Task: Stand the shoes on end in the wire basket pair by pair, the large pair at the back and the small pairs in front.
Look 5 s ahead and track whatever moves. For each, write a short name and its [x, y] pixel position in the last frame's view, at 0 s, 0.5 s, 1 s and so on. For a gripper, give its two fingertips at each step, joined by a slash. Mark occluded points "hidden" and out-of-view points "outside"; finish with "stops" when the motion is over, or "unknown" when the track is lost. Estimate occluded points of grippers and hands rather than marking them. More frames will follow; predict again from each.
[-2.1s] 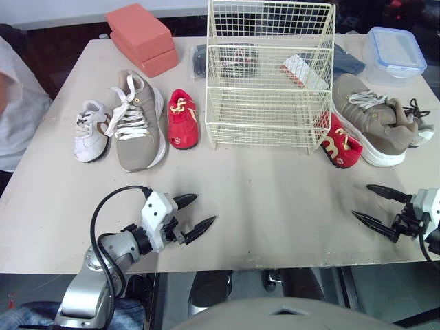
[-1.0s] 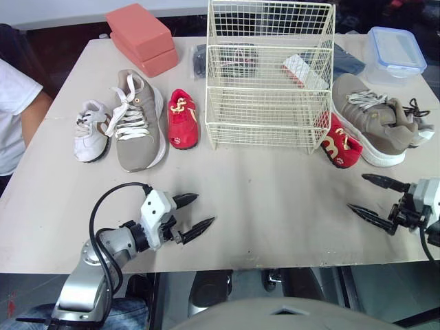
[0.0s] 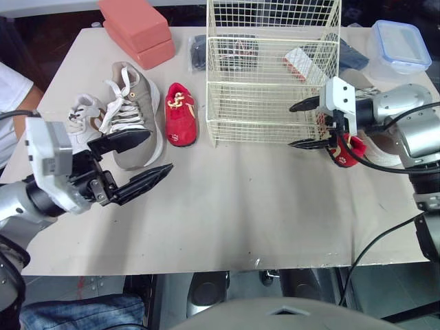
large grey sneaker: [374, 118] [374, 118] [374, 118] [374, 118] [374, 118] [374, 118] [374, 118] [373, 118] [371, 116] [372, 109] [372, 65]
left gripper: [151, 133]/[173, 165] [147, 132]/[172, 166] [148, 130]/[172, 164] [148, 128]/[171, 162] [174, 121]/[192, 160] [201, 114]/[214, 158] [211, 112]/[222, 157] [215, 117]/[224, 164] [226, 117]/[233, 165] [227, 115]/[236, 157] [219, 99]/[228, 144]
right gripper: [289, 110]/[287, 144] [289, 121]/[288, 129] [285, 128]/[285, 135] [286, 131]/[285, 138] [343, 117]/[330, 131] [399, 104]/[375, 124] [423, 125]/[397, 134] [413, 137]/[387, 140] [405, 133]/[383, 135] [398, 128]/[392, 129] [408, 82]/[402, 85]

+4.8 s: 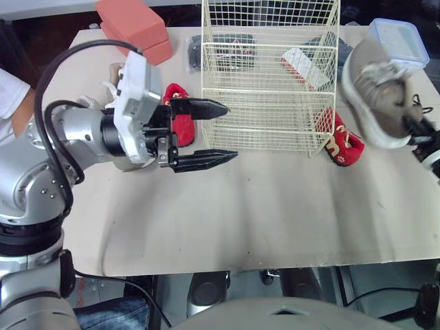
large grey sneaker: [377, 93] [364, 24] [265, 107] [246, 167] [239, 172] [241, 182] [256, 138] [275, 79] [278, 77] [282, 66] [312, 21]
left gripper: [229, 110]/[239, 153] [203, 82]/[213, 129] [184, 77]/[192, 130] [219, 127]/[214, 177] [239, 148]/[230, 187] [231, 152]/[235, 167] [227, 118]/[232, 130] [241, 70]/[252, 80] [244, 71]/[259, 86] [244, 69]/[266, 94] [224, 63]/[253, 93]
right gripper: [409, 115]/[403, 118] [407, 33]/[400, 34] [340, 105]/[346, 122] [307, 149]/[323, 161] [295, 148]/[309, 159] [296, 144]/[310, 167] [339, 109]/[337, 164] [338, 47]/[306, 76] [325, 53]/[306, 67] [318, 45]/[309, 47] outside

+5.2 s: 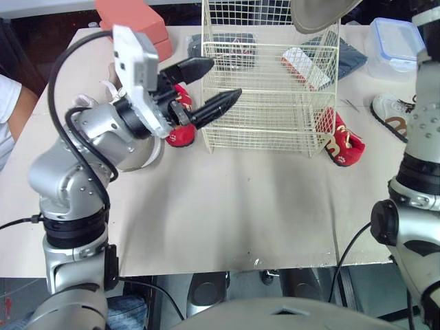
large grey sneaker: [330, 3] [313, 6] [309, 21] [309, 34] [306, 40] stops
large grey sneaker: [134, 116] [134, 116] [134, 116] [134, 116] [134, 116] [134, 116] [133, 116] [131, 115] [131, 115] [128, 109] [116, 92]
left gripper: [214, 62]/[242, 90] [197, 41]/[228, 68] [173, 38]/[207, 66] [169, 42]/[202, 70] [166, 42]/[199, 71] [138, 53]/[171, 72] [94, 88]/[122, 90] [111, 110]/[126, 107] [119, 111]/[129, 108] [117, 107]/[122, 104] [102, 91]/[107, 88]
right gripper: outside outside [347, 0]/[341, 0] [350, 9]/[336, 13] [365, 13]/[329, 23] [353, 29]/[319, 55] [289, 75]/[265, 114] [287, 78]/[262, 115] [285, 79]/[260, 116] [284, 78]/[259, 117] [282, 80]/[260, 120]

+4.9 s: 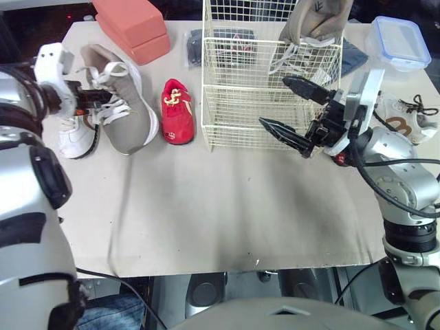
large grey sneaker: [122, 100] [94, 60] [156, 11] hidden [242, 3] [245, 15] [248, 29] [249, 39] [247, 42] stops
left gripper: [109, 99]/[113, 96] [77, 59]/[82, 55] outside outside [223, 0]/[230, 1] [228, 10]/[239, 13] [235, 22]/[249, 28] [235, 29]/[256, 42] [226, 30]/[257, 55] [233, 75]/[253, 109] [245, 109]/[253, 147]
right gripper: [282, 80]/[258, 119] [285, 81]/[264, 123] [321, 44]/[291, 81] [353, 40]/[317, 70] [366, 47]/[327, 75] [369, 47]/[330, 75] [371, 46]/[331, 74] [375, 61]/[336, 87] [381, 99]/[346, 120] [377, 134]/[347, 149] [367, 150]/[351, 157]

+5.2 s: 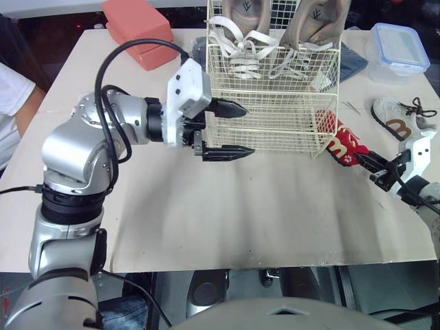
small red shoe: [340, 139] [386, 76] [327, 122] [293, 145] [278, 151] [288, 141] [310, 116] [309, 114] [313, 102] [315, 95] [317, 89]
left gripper: [248, 111]/[255, 151] [243, 112]/[249, 151] [237, 114]/[237, 153] [249, 126]/[247, 158] [261, 138]/[259, 159] [266, 134]/[268, 144] [282, 117]/[286, 127] [281, 116]/[287, 130] [279, 106]/[294, 137] [262, 93]/[281, 124] [244, 80]/[267, 111]
right gripper: [364, 151]/[355, 155] [411, 111]/[405, 113] [367, 128]/[371, 137] [330, 139]/[338, 148] [308, 138]/[318, 151] [315, 120]/[319, 154] [335, 124]/[318, 155] [335, 109]/[324, 114] [337, 92]/[330, 97] [338, 86]/[331, 90] [339, 80]/[332, 82]

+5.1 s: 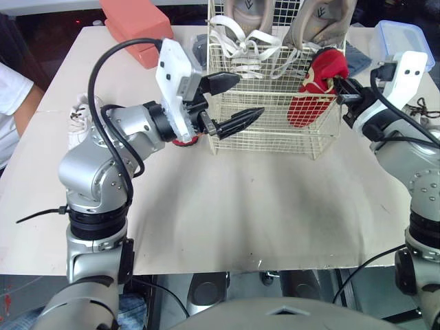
small red shoe: [184, 114] [184, 114] [184, 114] [183, 114] [178, 114] [166, 98] [165, 58] [190, 15] [224, 36] [230, 52] [235, 68]
left gripper: [241, 77]/[265, 109] [206, 80]/[229, 101] [171, 83]/[193, 93] [163, 94]/[180, 93] [165, 103]/[172, 99] [153, 89]/[157, 86] [143, 73]/[146, 69] outside [195, 5]/[203, 6] [202, 30]/[219, 37] [209, 55]/[234, 69]
right gripper: [340, 78]/[333, 80] [326, 95]/[311, 111] [312, 111]/[290, 142] [305, 120]/[279, 156] [304, 118]/[276, 155] [303, 112]/[275, 150] [307, 102]/[277, 140] [318, 89]/[285, 126] [330, 83]/[294, 117] [333, 88]/[297, 120] [335, 92]/[300, 123]

